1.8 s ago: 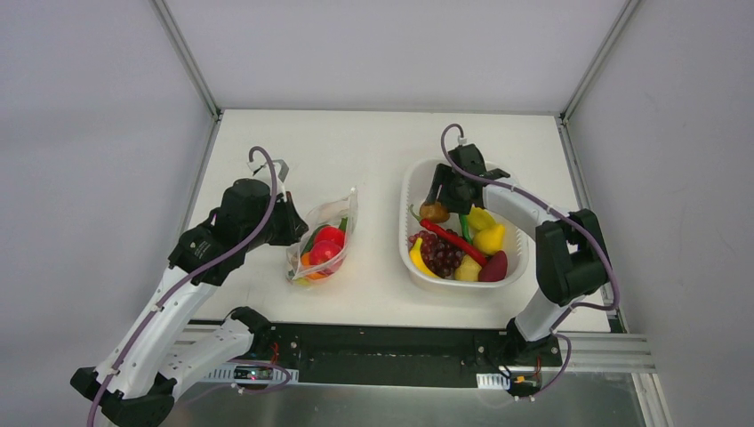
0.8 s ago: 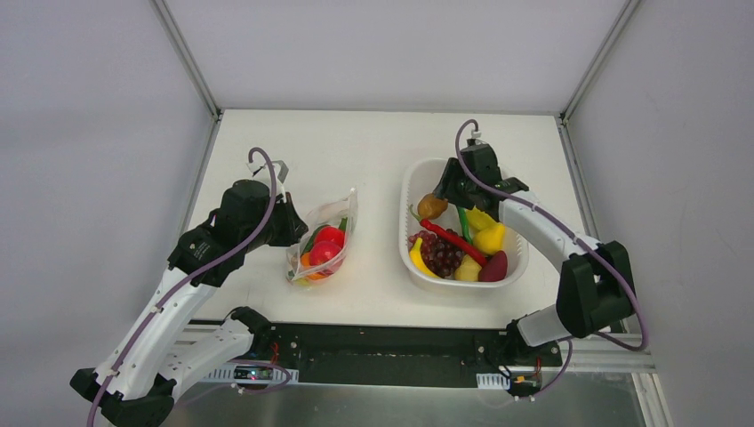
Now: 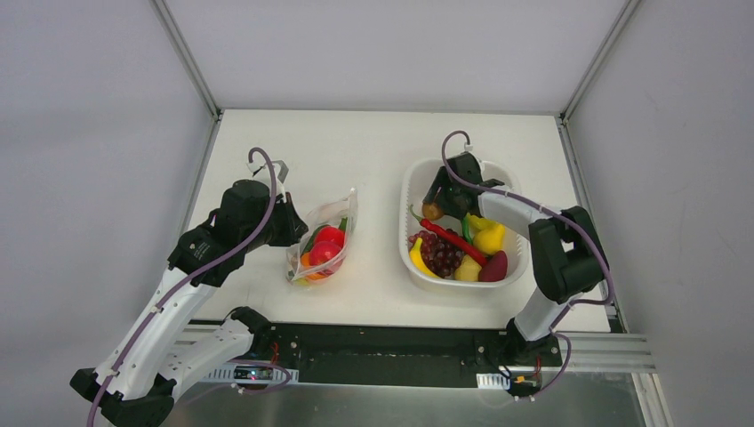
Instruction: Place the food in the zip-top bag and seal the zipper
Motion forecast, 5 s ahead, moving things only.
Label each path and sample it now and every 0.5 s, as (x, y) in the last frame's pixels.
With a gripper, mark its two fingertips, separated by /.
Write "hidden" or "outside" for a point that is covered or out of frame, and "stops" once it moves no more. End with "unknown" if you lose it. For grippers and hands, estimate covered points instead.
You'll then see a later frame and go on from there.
round brown potato: (434, 209) (435, 183) (347, 215) (338, 222) (335, 217) stops
yellow starfruit: (482, 221) (482, 221) (482, 221) (482, 221) hidden (482, 221) (484, 221) (484, 221) (483, 219) (467, 209) (457, 186)
yellow pear: (489, 238) (489, 238) hidden (489, 238) hidden (489, 238) (491, 238) (491, 238) (491, 237) (486, 221) (485, 216)
robot's right gripper: (427, 201)/(445, 210) (432, 178)/(451, 187) (346, 220)/(362, 212) (330, 226)/(353, 213) (339, 217)/(368, 199) (448, 189)/(473, 191) (469, 213)/(498, 218) (470, 213)/(497, 212) (470, 216)/(489, 213) (454, 208)/(470, 209) (454, 182)/(469, 185)

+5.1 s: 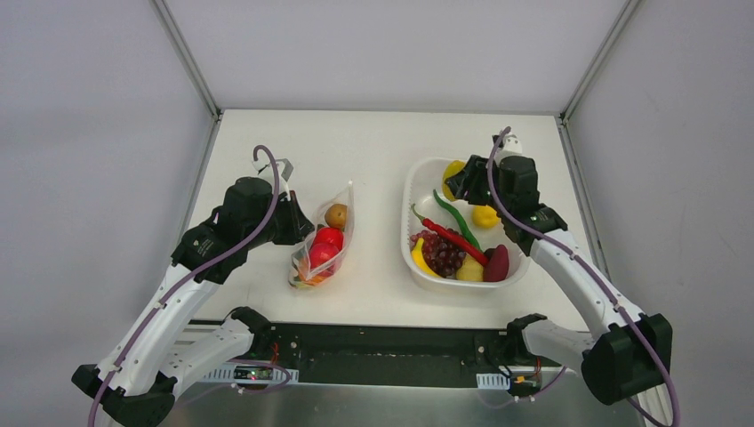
clear zip-top bag with dots: (323, 241) (323, 241) (322, 241) (324, 242) (327, 244) (332, 256) stops
round brown potato: (337, 216) (337, 216) (335, 216) (337, 218) (341, 220) (353, 241) (353, 242) (349, 237) stops
yellow starfruit: (455, 180) (372, 207) (334, 224) (334, 230) (338, 235) (345, 259) stops
yellow pear: (485, 216) hidden (485, 213) hidden hidden hidden (483, 216) (483, 216) (481, 213) (472, 202) (439, 189)
robot's right gripper: (448, 180)/(462, 182) (377, 206)/(386, 201) (327, 233)/(337, 221) (325, 230)/(343, 209) (363, 185)/(382, 179) (399, 205)/(411, 196) (431, 188)/(457, 188) (462, 204)/(491, 210) (470, 209)/(498, 214) (465, 205)/(486, 209) (446, 181)/(464, 186)

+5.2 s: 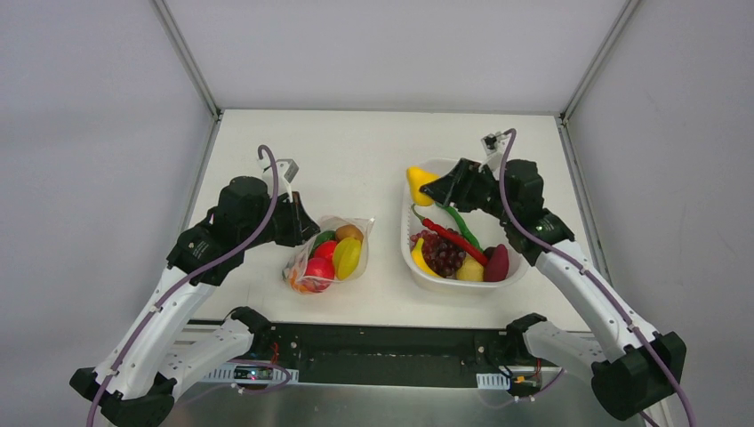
clear zip-top bag with dots: (329, 255) (329, 255) (328, 252) (329, 251) (332, 256) (347, 285) (346, 284) (350, 285) (353, 286) (356, 282) (359, 263)
round brown potato: (349, 237) (349, 237) hidden hidden (341, 231) hidden (372, 265) (378, 271) (383, 276) (388, 278) (393, 271)
yellow starfruit: (346, 258) (346, 258) (345, 251) (347, 248) (350, 258) (363, 298) (364, 294) (367, 295) (370, 296) (373, 294) (375, 279)
yellow pear: (423, 185) (350, 236) (330, 229) (319, 237) (324, 244) (348, 265) (348, 265) (350, 267) (353, 268) (355, 266) (359, 252)
robot's left gripper: (320, 226)/(320, 226) (320, 226)/(320, 226) (316, 223)/(317, 223) (309, 222)/(309, 222) (322, 231)/(322, 231) (337, 244)/(338, 244) (344, 249)/(344, 249) (346, 250)/(346, 250) (348, 251)/(349, 251) (329, 240)/(343, 251) (305, 242)/(327, 263)
robot's right gripper: (421, 189)/(436, 190) (354, 243)/(366, 231) (331, 236)/(349, 223) (330, 241)/(354, 222) (397, 217)/(416, 203) (405, 272)/(408, 242) (401, 296)/(395, 268) (393, 284)/(391, 267) (393, 279)/(393, 278) (394, 266)/(394, 266) (398, 240)/(398, 240)

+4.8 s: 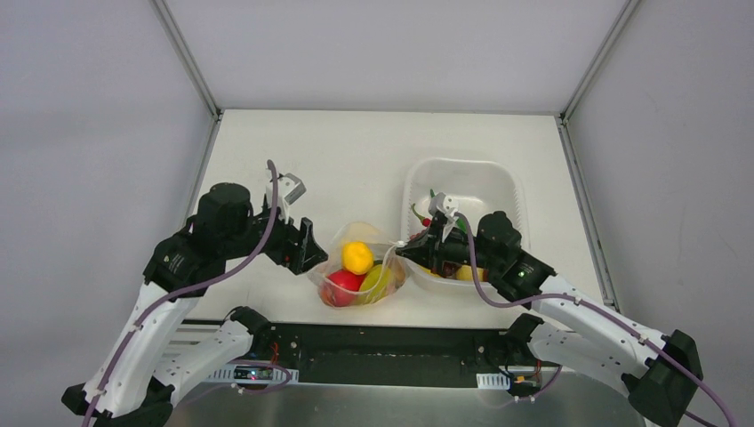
yellow pear: (357, 257) (363, 242) (362, 245) (362, 245) (360, 247) (359, 253) stops
robot's left gripper: (307, 236)/(329, 254) (309, 240)/(329, 264) (317, 233)/(331, 255) (318, 245)/(318, 246) (303, 244)/(304, 244) (285, 225)/(308, 252) (348, 206)/(360, 238) (405, 226)/(410, 252) (410, 237)/(411, 244) (409, 247)/(409, 251) (409, 248)/(410, 250)

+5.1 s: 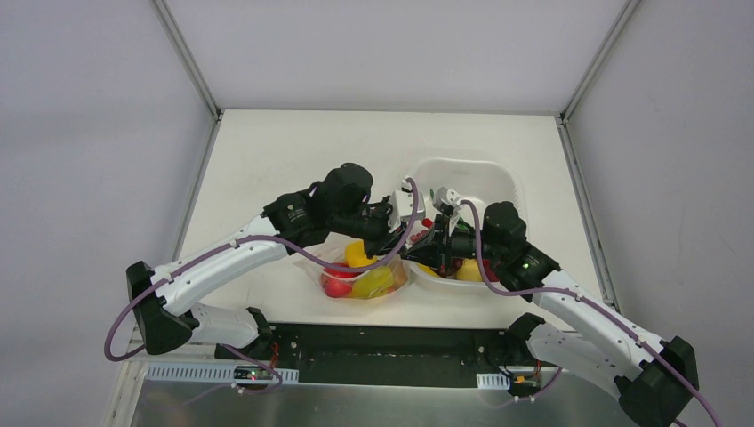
robot's left gripper: (409, 248)/(409, 250) (411, 246)/(412, 250) (407, 248)/(407, 249) (391, 248)/(391, 250) (362, 254)/(362, 255) (372, 256)/(373, 257) (374, 258)/(374, 259) (361, 256)/(362, 257) (337, 257)/(337, 258) (316, 257)/(316, 258) (305, 256)/(307, 258)
robot's right gripper: (401, 254)/(401, 254) (401, 254)/(401, 254) (401, 254)/(401, 254) (401, 251)/(401, 251) (401, 252)/(401, 252) (393, 261)/(395, 237) (389, 259)/(389, 252) (391, 256)/(391, 256) (392, 252)/(392, 252) stops

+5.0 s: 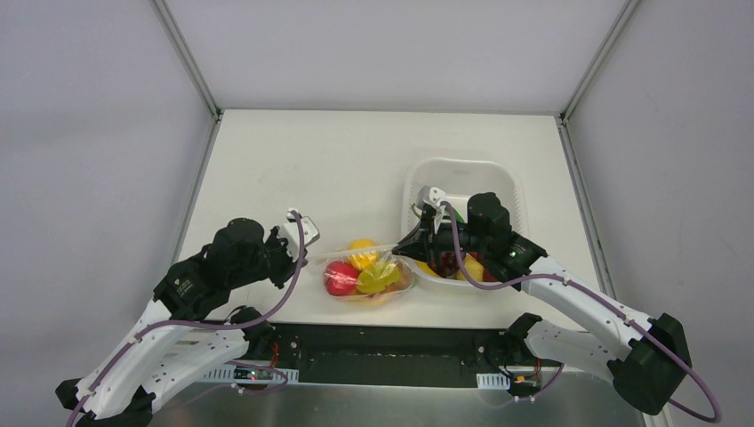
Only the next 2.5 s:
clear zip-top bag with dots: (365, 274) (354, 260) (344, 247) (337, 238) stops
yellow starfruit: (379, 276) (362, 271) (345, 266) (335, 263) stops
yellow pear: (363, 254) (346, 247) (329, 240) (318, 236) stops
robot's left gripper: (304, 255)/(307, 259) (280, 222)/(313, 247) (264, 217)/(300, 234) (270, 212)/(307, 226) (259, 218)/(298, 215) (226, 228)/(263, 210)
robot's right gripper: (392, 249)/(392, 249) (373, 226)/(373, 226) (350, 222)/(351, 217) (354, 257)/(362, 232) (408, 192)/(437, 189) (486, 172)/(516, 185)

